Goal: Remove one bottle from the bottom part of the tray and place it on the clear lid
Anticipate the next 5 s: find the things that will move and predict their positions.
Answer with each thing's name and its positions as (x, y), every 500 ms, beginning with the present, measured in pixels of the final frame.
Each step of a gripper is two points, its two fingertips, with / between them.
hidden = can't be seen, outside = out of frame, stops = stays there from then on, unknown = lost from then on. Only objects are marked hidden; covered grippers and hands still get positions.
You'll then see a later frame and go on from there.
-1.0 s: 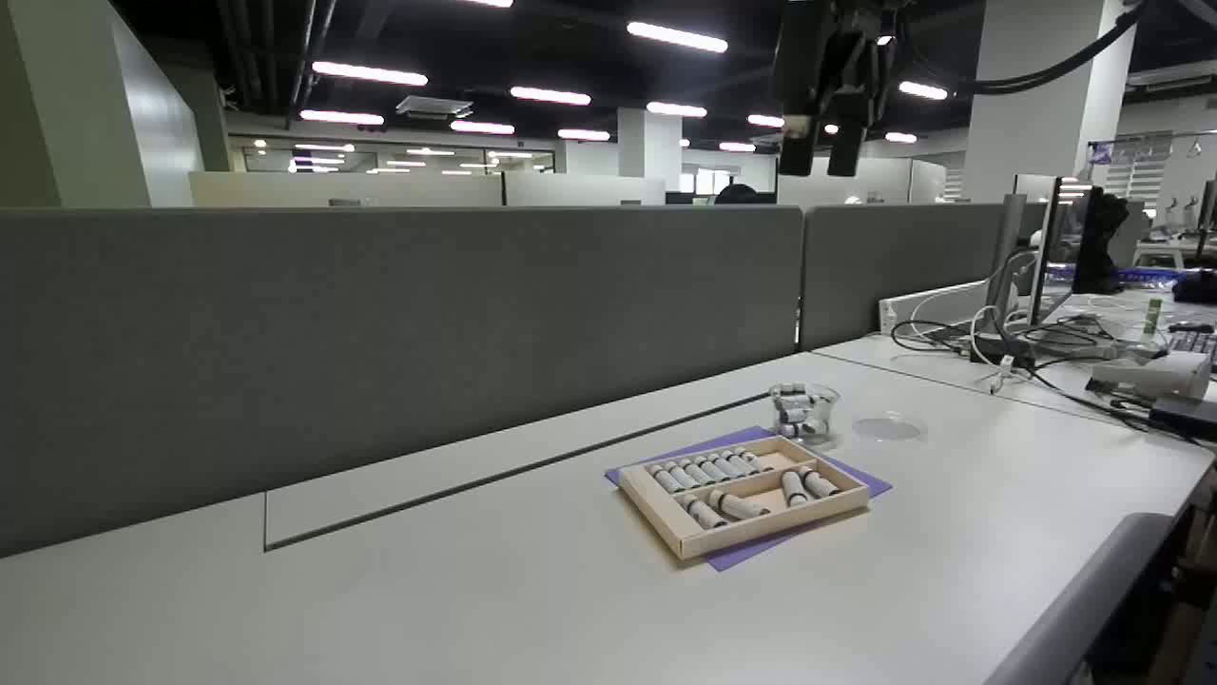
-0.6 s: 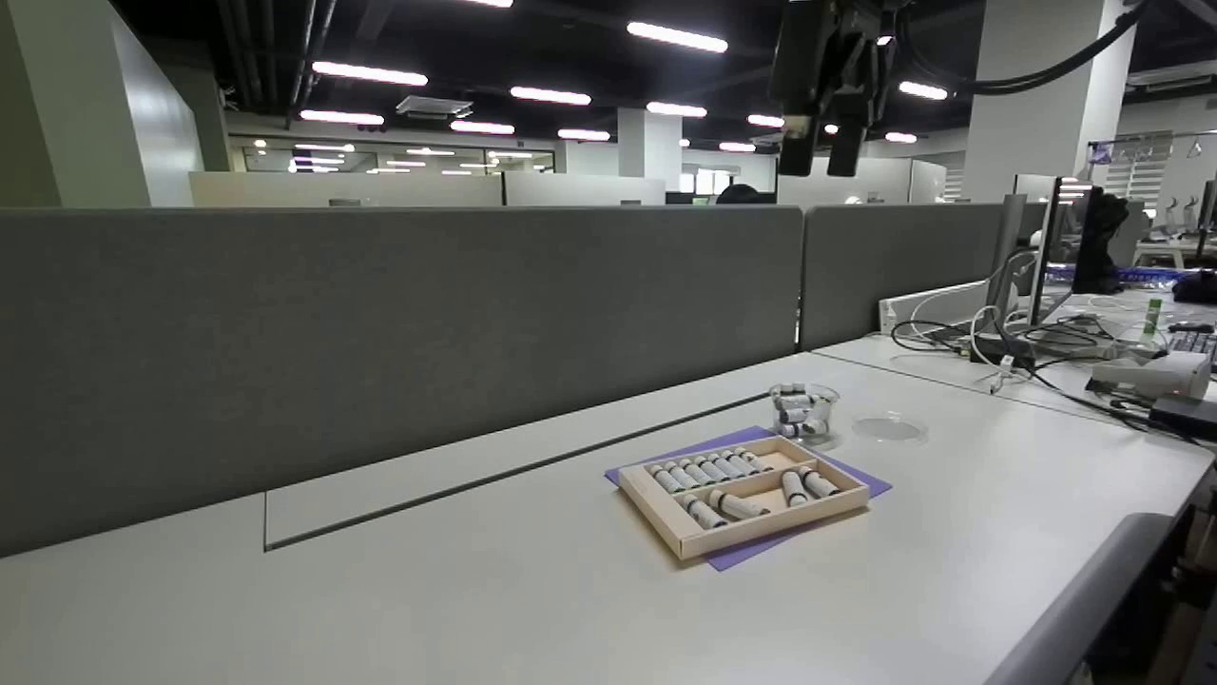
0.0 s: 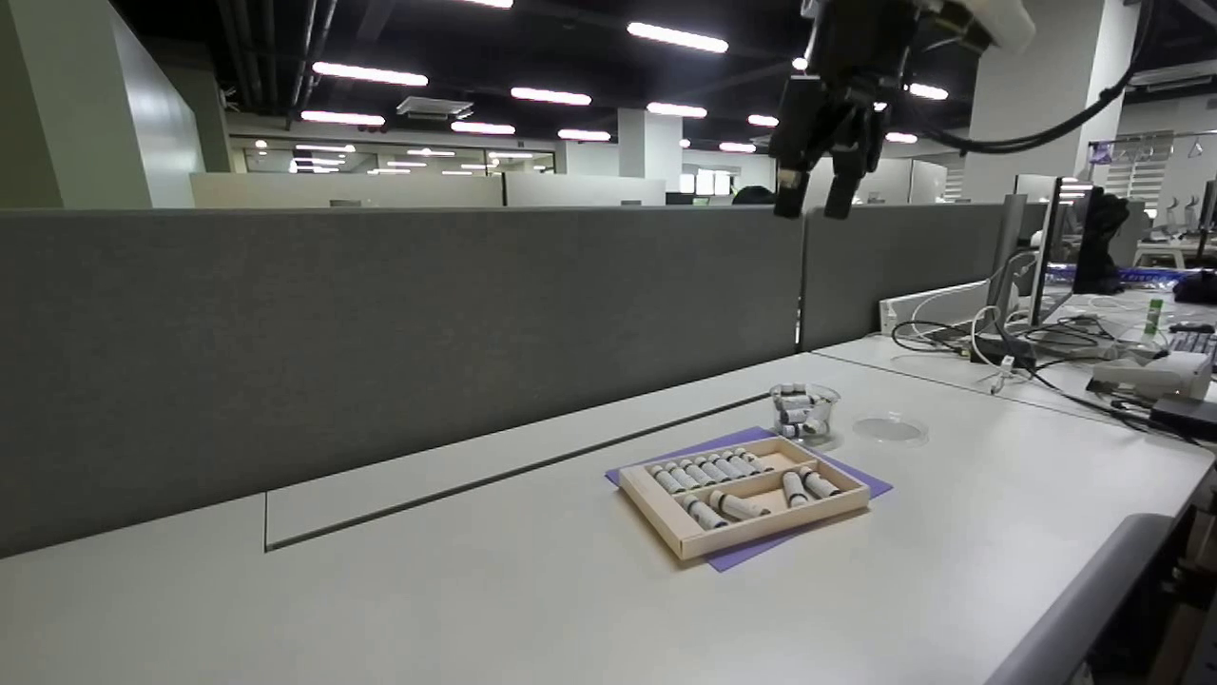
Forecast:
black robot gripper: (785, 215)/(835, 217) (816, 356)/(867, 350) (791, 388)/(842, 379) (785, 418)/(834, 407) (778, 448)/(826, 436) (770, 477)/(815, 463) (753, 496)/(789, 481) (752, 509)/(781, 495) (752, 512)/(775, 500) (756, 512)/(773, 503) (760, 499)/(772, 491)

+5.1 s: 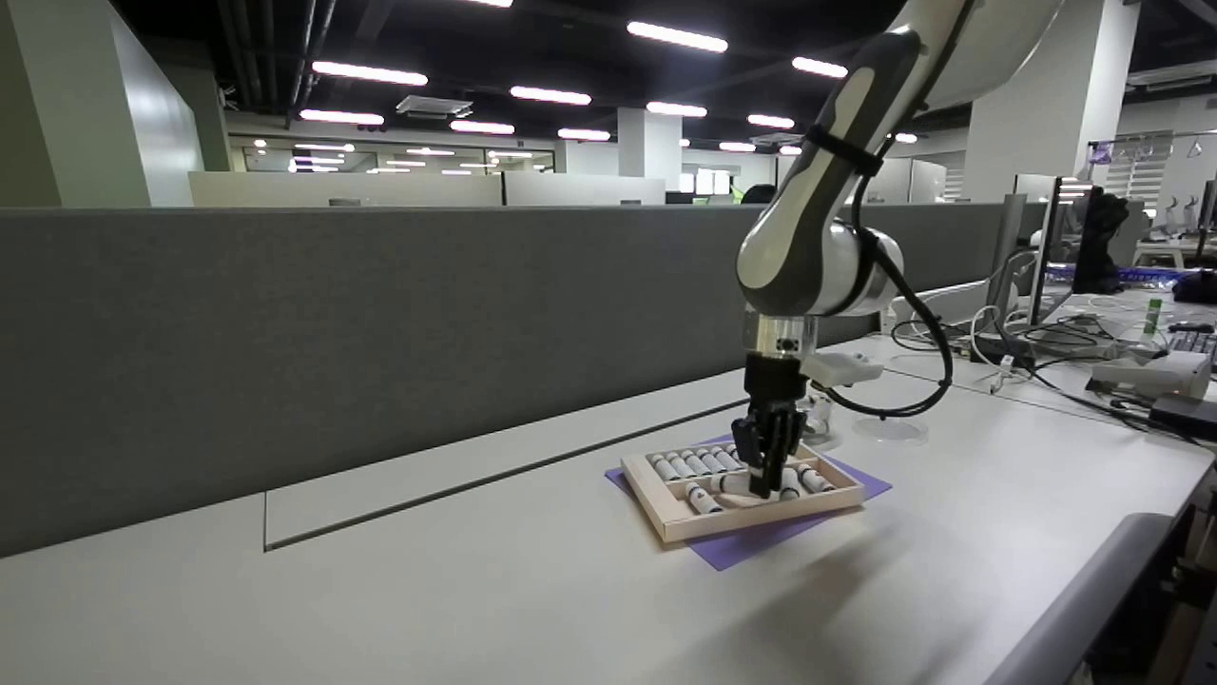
small white bottle: (742, 485) (772, 400) (869, 355) (942, 374) (962, 373) (949, 372) (937, 372) (924, 378) (912, 397) (899, 416) (892, 428)
black robot gripper: (761, 497)/(772, 489) (795, 404)/(804, 396) (888, 362)/(899, 356) (957, 388)/(968, 382) (974, 386)/(985, 381) (959, 385)/(971, 381) (944, 385)/(956, 381) (928, 388)/(945, 384) (912, 399)/(939, 394) (896, 410)/(933, 405) (886, 417)/(930, 411)

